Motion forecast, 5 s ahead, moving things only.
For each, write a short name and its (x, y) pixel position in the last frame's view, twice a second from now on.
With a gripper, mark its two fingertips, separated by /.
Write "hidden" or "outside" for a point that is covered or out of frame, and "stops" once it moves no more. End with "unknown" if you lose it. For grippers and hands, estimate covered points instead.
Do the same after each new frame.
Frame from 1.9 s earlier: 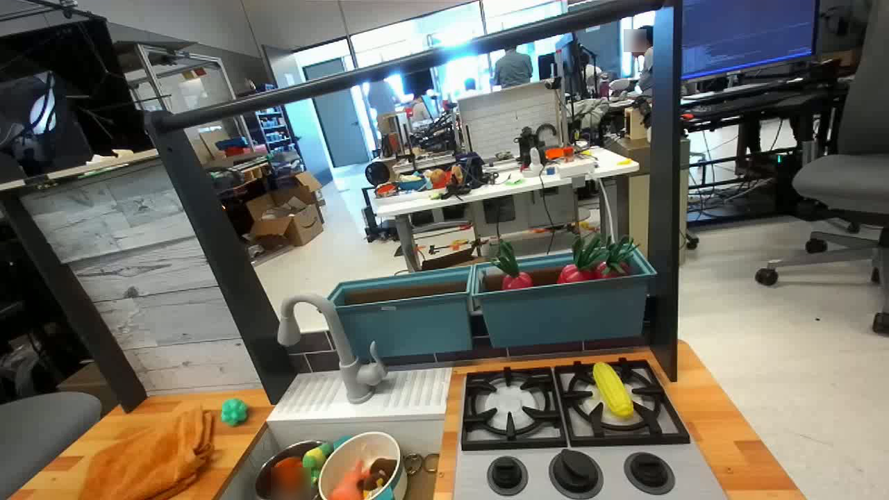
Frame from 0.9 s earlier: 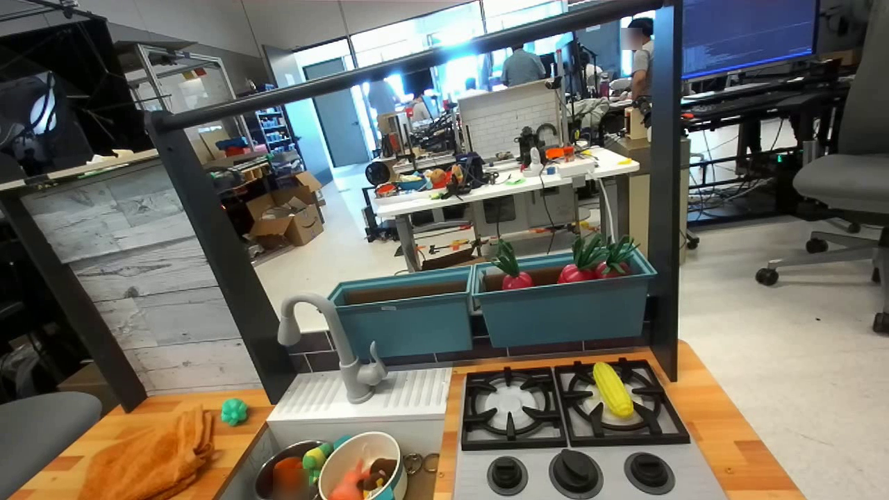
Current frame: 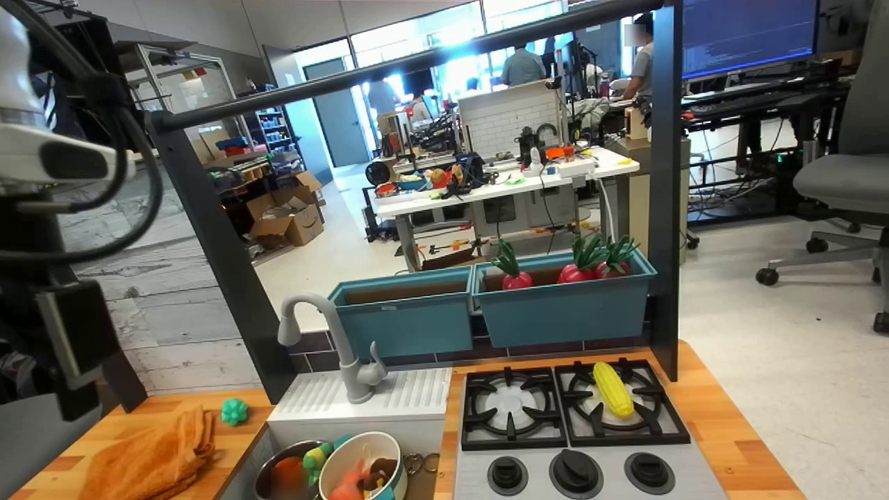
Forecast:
gripper: (81, 411)/outside (143, 412)/(69, 399) (142, 410)/(69, 397) (164, 385)/(96, 373) (146, 375)/(80, 373) (163, 380)/(100, 377) (291, 451)/(246, 436) (325, 453)/(284, 433) (373, 488)/(334, 465) (367, 462)/(328, 445) (371, 472)/(342, 458)

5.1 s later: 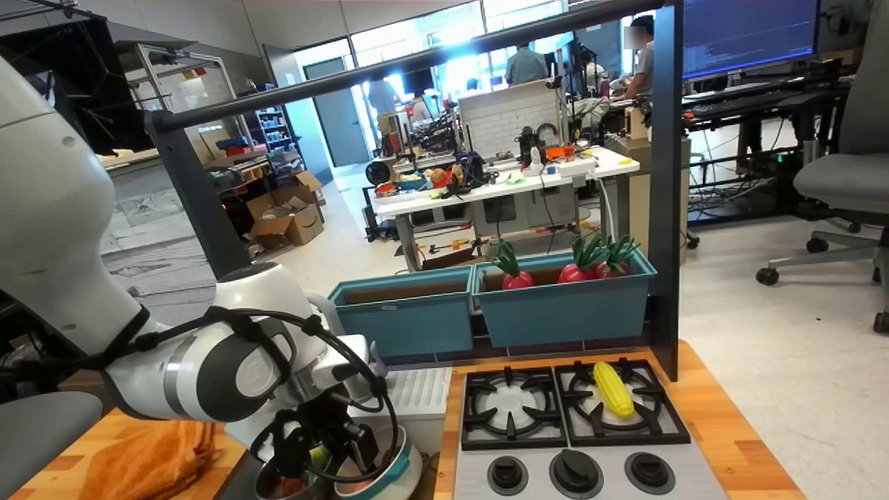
brown and white plush toy: (388, 462) (390, 464) (390, 464) (389, 465) (388, 465) (388, 465) (395, 444) (406, 412) (417, 381) (453, 350) (499, 319)
gripper: (371, 473)/(345, 460) (374, 471)/(345, 456) (373, 453)/(337, 432) (375, 474)/(346, 453) (386, 473)/(367, 459) (403, 480)/(376, 462) (398, 475)/(390, 470) (371, 457)/(364, 452) (395, 405)/(388, 399) (500, 354)/(492, 346) (519, 326)/(512, 315)

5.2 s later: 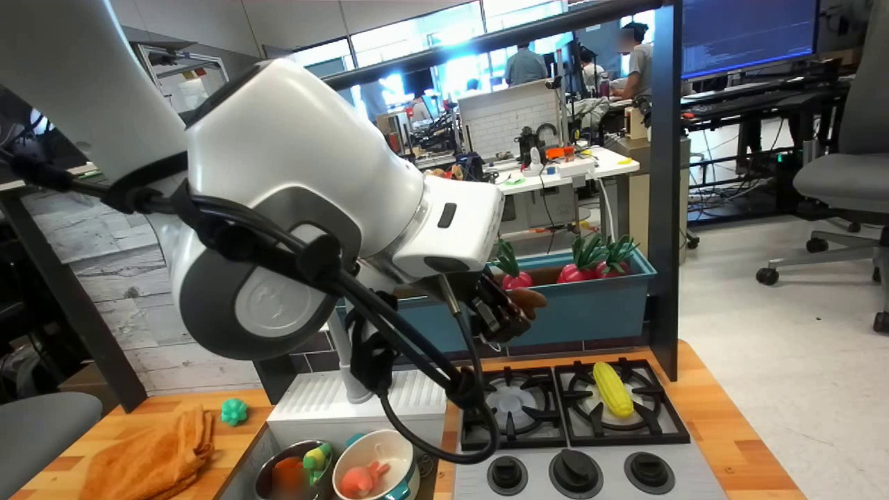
brown and white plush toy: (517, 307) (548, 375) stops
gripper: (522, 328)/(507, 306) (509, 346)/(488, 311) (452, 350)/(421, 311) (373, 310)/(345, 276) (409, 370)/(364, 334) (444, 439)/(388, 396) (408, 406)/(357, 382) (348, 419)/(316, 410) (379, 434)/(349, 428) (386, 466)/(343, 453) (381, 468)/(357, 460)

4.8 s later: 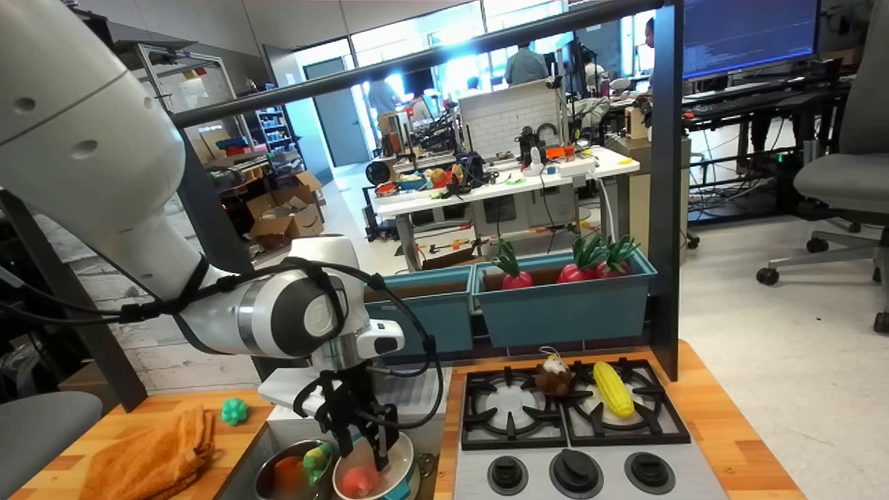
pink plush toy: (363, 479) (360, 481) (359, 482) (363, 473) (385, 433) (429, 417) (472, 401) (502, 390) stops
gripper: (383, 467)/(350, 456) (382, 475)/(359, 466) outside/(347, 488) (375, 493)/(364, 488) (390, 436)/(385, 434) (467, 380)/(462, 376) (498, 376)/(478, 355) (480, 401)/(440, 359) (454, 419)/(411, 374) (391, 415)/(348, 381) (302, 414)/(260, 398)

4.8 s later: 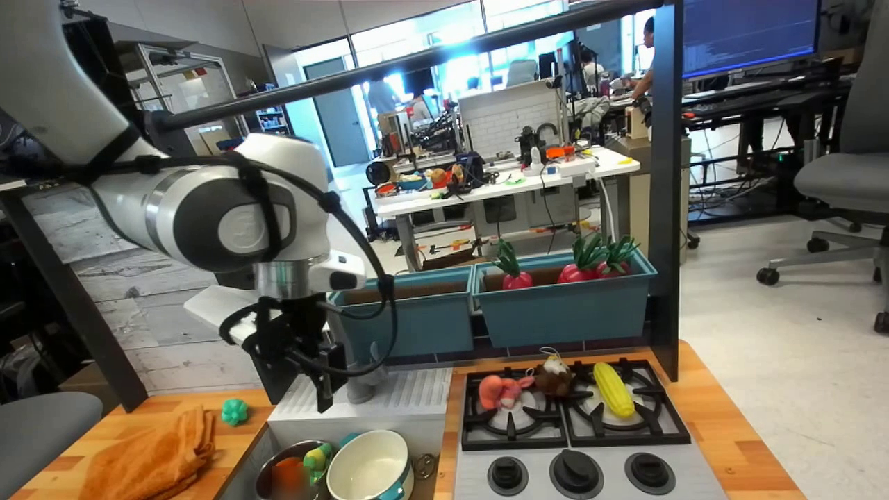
gripper: (325, 409)/(282, 386) (306, 421)/(264, 413) (303, 472)/(276, 466) (356, 447)/(314, 427) (374, 438)/(335, 417) (377, 439)/(335, 418) (356, 464)/(310, 446) (325, 469)/(275, 460) (314, 457)/(292, 457) (322, 476)/(294, 476) (314, 477)/(308, 477)

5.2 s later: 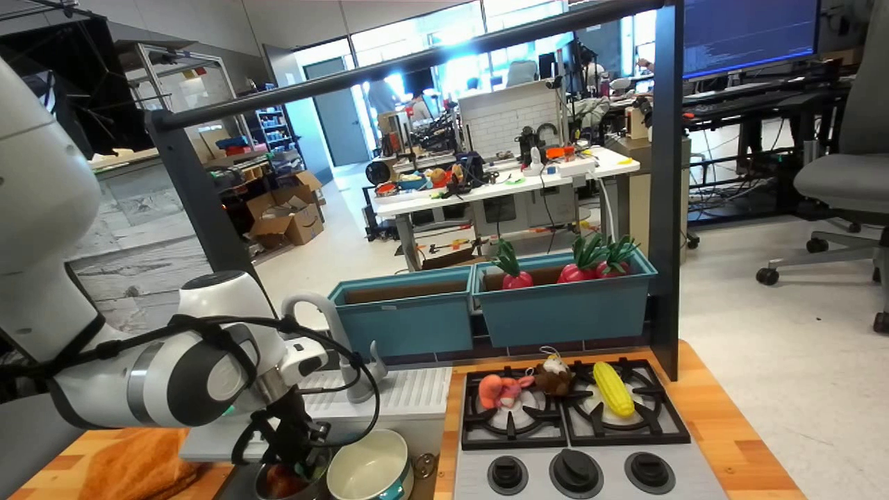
orange and green plush toy: (296, 469) (370, 427) (445, 385) (515, 346) (532, 353) (545, 364) (553, 381) (560, 382) stops
gripper: (311, 473)/(304, 474) (338, 438)/(331, 437) (443, 400)/(436, 396) (532, 353)/(524, 349) (558, 353)/(547, 344) (569, 371)/(533, 340) (577, 391)/(529, 351) (590, 457)/(530, 418) (590, 464)/(526, 430) (569, 454)/(504, 421) (632, 415)/(557, 401)

